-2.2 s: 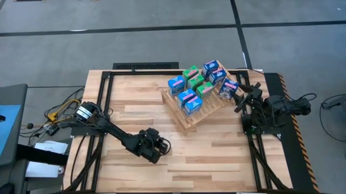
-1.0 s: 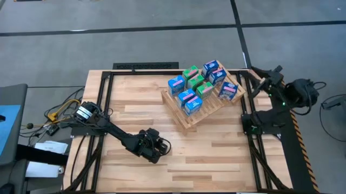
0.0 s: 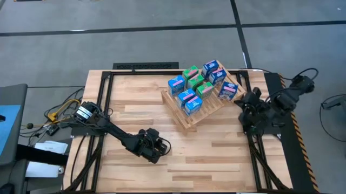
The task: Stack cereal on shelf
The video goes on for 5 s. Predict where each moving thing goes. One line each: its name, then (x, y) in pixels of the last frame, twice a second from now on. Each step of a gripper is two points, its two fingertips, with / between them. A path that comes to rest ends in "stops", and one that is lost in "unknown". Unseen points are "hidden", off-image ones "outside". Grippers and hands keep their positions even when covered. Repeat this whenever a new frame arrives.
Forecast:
robot's right gripper: (233, 102)/(233, 102) (233, 98)/(233, 98) (233, 96)/(233, 96) (231, 92)/(231, 92) (233, 93)/(233, 92) (232, 91)/(232, 91) (232, 93)/(232, 93) (229, 93)/(229, 93) (226, 91)/(226, 91) (224, 92)/(225, 91) (247, 61)/(247, 60)

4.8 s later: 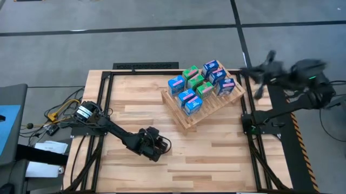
robot's left gripper: (160, 136)/(163, 138) (161, 118)/(164, 120) (143, 81)/(143, 82) (123, 70)/(123, 70) (117, 71)/(117, 71) (97, 56)/(97, 56) (111, 67)/(111, 67) (117, 77)/(117, 77) (116, 83)/(116, 83) (127, 96)/(127, 96) (127, 100)/(127, 100)
robot's right gripper: (236, 72)/(236, 72) (271, 53)/(272, 52) (263, 60)/(263, 59) (264, 65)/(264, 65) (273, 64)/(273, 63) (307, 45)/(307, 44) (290, 52)/(290, 52) (275, 68)/(275, 68) (275, 76)/(275, 76) (254, 86)/(254, 86) (242, 92)/(242, 91)

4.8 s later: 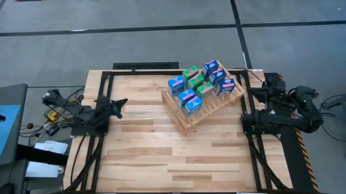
robot's left gripper: (127, 98)/(127, 98) (127, 101)/(127, 101) (126, 102)/(126, 102) (128, 104)/(128, 104) (127, 104)/(127, 104) (128, 107)/(128, 107) (129, 107)/(129, 107) (130, 111)/(130, 111) (131, 118)/(131, 118) (132, 117)/(132, 117) (133, 121)/(133, 121)
robot's right gripper: (246, 90)/(246, 89) (237, 95)/(237, 95) (232, 100)/(232, 100) (228, 107)/(228, 107) (218, 114)/(217, 114) (216, 115)/(216, 115) (216, 118)/(216, 118) stops

